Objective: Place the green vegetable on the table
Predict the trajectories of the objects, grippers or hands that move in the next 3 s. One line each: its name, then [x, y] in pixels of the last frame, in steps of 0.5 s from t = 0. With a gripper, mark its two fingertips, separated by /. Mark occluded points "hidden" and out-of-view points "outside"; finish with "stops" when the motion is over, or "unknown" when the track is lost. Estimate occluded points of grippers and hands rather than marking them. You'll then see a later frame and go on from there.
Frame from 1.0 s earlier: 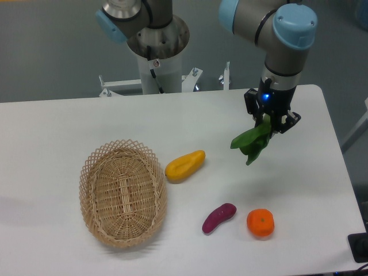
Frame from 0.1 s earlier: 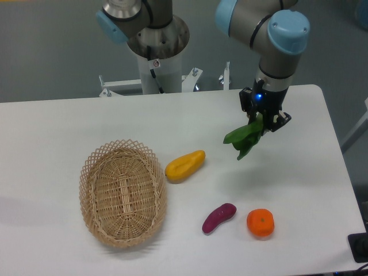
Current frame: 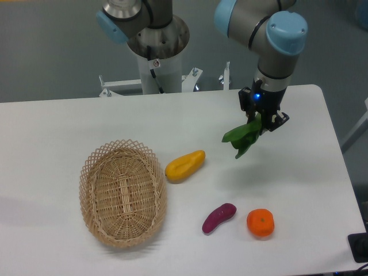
green leafy vegetable: [244, 134] [248, 134] [259, 140] [259, 145] [259, 150] stops
gripper: [262, 133]/[249, 123] [263, 133]/[252, 123] [278, 141]/[269, 132] [277, 143]/[266, 132] [288, 146]/[267, 127] [310, 145]/[282, 126] [302, 139]/[271, 119]

